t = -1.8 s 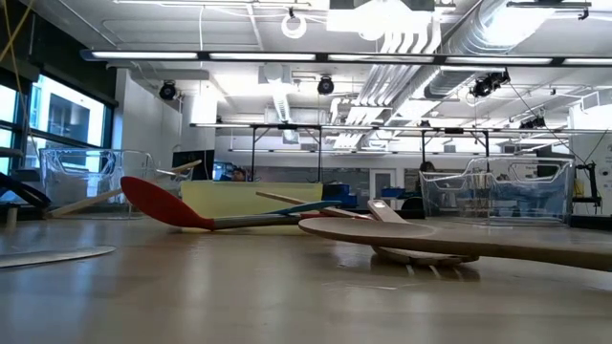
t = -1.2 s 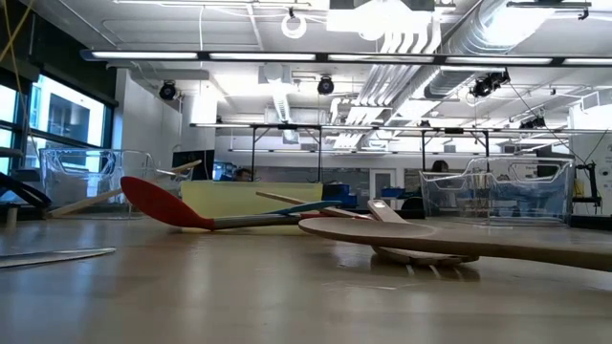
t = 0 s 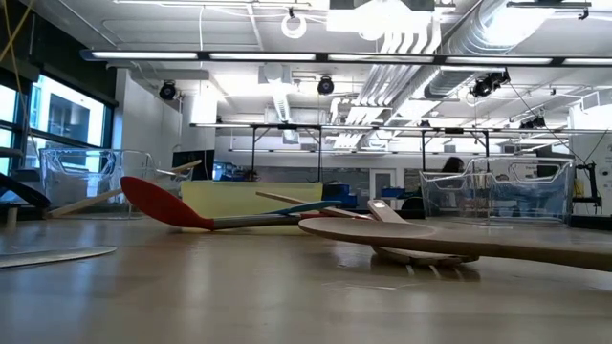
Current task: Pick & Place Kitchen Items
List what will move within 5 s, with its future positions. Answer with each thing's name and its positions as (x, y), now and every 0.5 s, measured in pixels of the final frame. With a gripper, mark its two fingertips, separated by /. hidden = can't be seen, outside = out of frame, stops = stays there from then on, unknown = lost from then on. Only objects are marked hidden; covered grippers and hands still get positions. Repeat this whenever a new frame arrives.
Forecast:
teal spatula: hidden hidden hidden hidden hidden hidden (256, 158) (255, 170) hidden hidden hidden
robot's left gripper: outside outside outside outside outside (297, 104)/(298, 103) (290, 139)/(291, 139) (287, 158)/(288, 157) (280, 164)/(285, 163) (274, 141)/(279, 135) (274, 90)/(279, 73)

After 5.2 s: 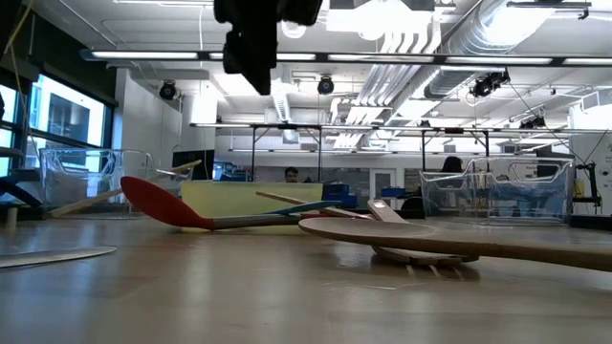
robot's left gripper: (267, 91)/(271, 65) (319, 104)/(339, 65) (277, 166)/(303, 137) (280, 186)/(312, 153) (285, 215)/(318, 186) (284, 221)/(316, 194) (285, 224)/(318, 196) (287, 223)/(321, 194) (288, 222)/(321, 194) (293, 219)/(326, 189) (287, 221)/(322, 190)

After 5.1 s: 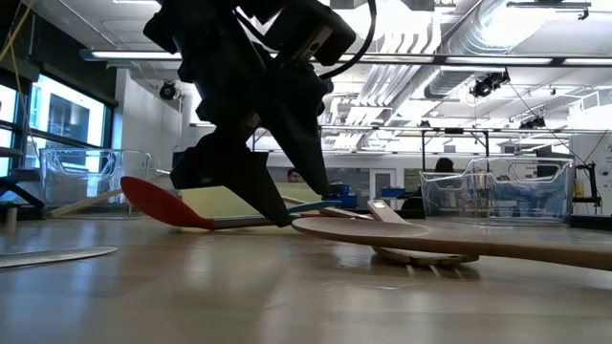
wooden spoon: (445, 242) (445, 242) (446, 243) (447, 243) (449, 243) stops
robot's left gripper: (285, 221)/(320, 190) (285, 248)/(320, 220) (298, 252)/(334, 222) (302, 251)/(336, 222) (306, 249)/(338, 219) (319, 241)/(349, 207) (287, 248)/(316, 219) (240, 117)/(257, 71) (249, 130)/(257, 77) (278, 161)/(295, 105) (261, 197)/(291, 148)

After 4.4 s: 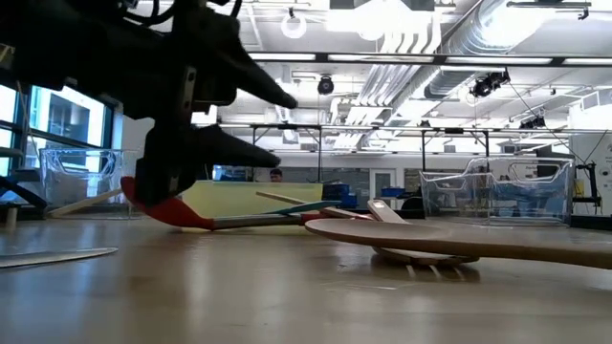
wooden spoon: (453, 243) (453, 243) (453, 243) (453, 243) (453, 243) (453, 243) (453, 243) (456, 243) (471, 245) (486, 248) (497, 249)
robot's left gripper: (275, 159)/(290, 103) (264, 192)/(293, 142) (262, 207)/(293, 163) (248, 221)/(282, 179) (262, 203)/(297, 161) (276, 248)/(314, 204) (294, 245)/(330, 200) (295, 245)/(331, 201) (304, 241)/(340, 196) (369, 256)/(411, 204) (363, 263)/(407, 214)

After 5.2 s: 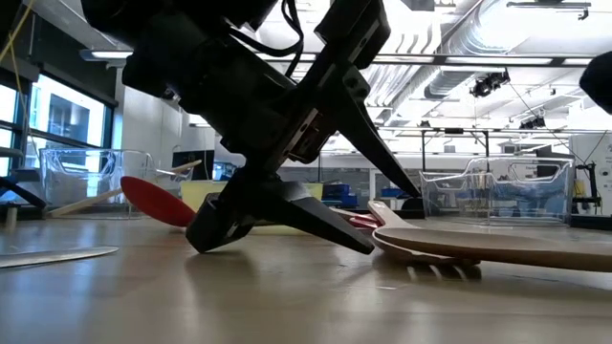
wooden spoon: (497, 249) (497, 249) (498, 246) (503, 223) (507, 200) (512, 180) hidden hidden hidden hidden hidden
robot's left gripper: (362, 264)/(406, 215) (361, 265)/(405, 216) (360, 265)/(404, 217) (361, 265)/(405, 216) (361, 265)/(405, 216) (382, 245)/(425, 187) (435, 66)/outside outside outside outside outside

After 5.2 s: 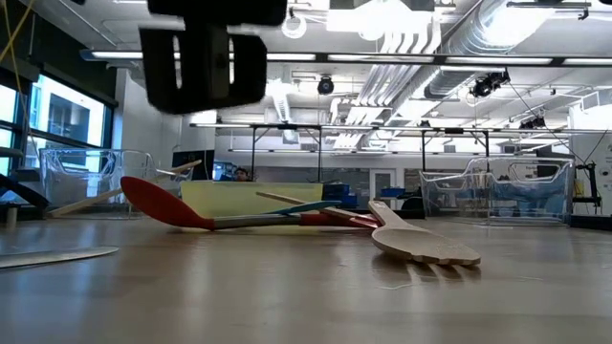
wooden spoon: hidden hidden hidden (545, 7) (502, 11) hidden hidden (268, 7) (202, 19) (158, 28) (142, 65)
robot's left gripper: outside outside outside outside (407, 9)/(407, 7) outside outside outside (170, 4)/(170, 4) (127, 23)/(127, 23) (110, 61)/(110, 61)
robot's right gripper: outside outside outside outside/(598, 50) outside/(495, 25) outside outside outside outside outside outside

